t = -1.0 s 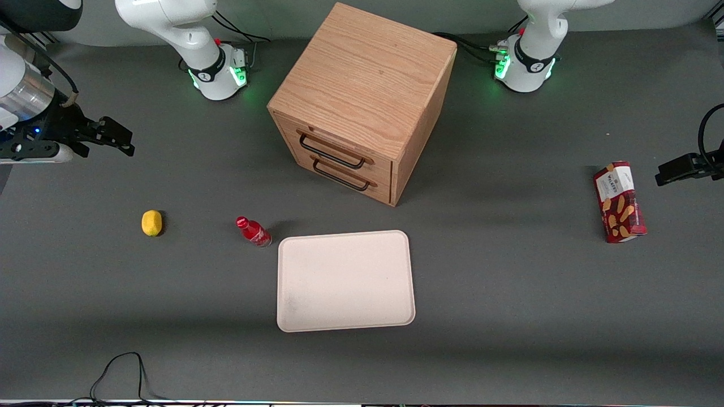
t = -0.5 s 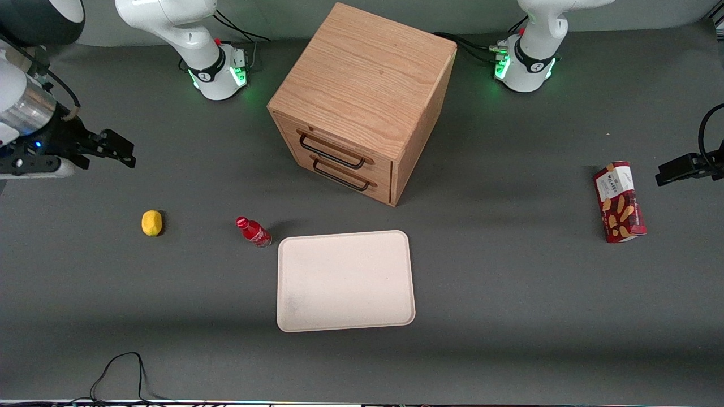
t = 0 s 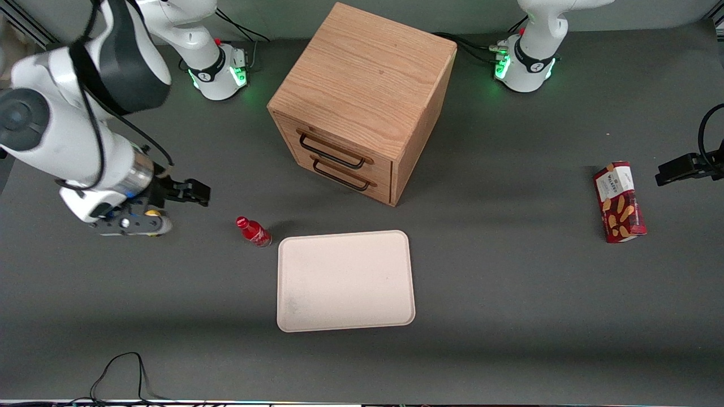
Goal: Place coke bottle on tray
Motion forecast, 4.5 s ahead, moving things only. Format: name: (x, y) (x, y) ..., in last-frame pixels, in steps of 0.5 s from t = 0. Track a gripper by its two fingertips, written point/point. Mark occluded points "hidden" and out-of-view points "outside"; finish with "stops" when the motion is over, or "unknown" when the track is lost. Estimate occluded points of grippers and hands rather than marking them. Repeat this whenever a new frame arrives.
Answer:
red coke bottle: (255, 232) (255, 232) (255, 232) (255, 232) (253, 233) (244, 239) (225, 244) (262, 283) (274, 288) (287, 294)
gripper: (164, 203)/(205, 202) (198, 223)/(235, 222) (228, 230)/(261, 229) (232, 225)/(262, 224) (240, 226)/(251, 226) (227, 230)/(239, 230) (200, 234)/(215, 233) (248, 282)/(261, 280) (274, 291)/(286, 289) (265, 293)/(290, 289)

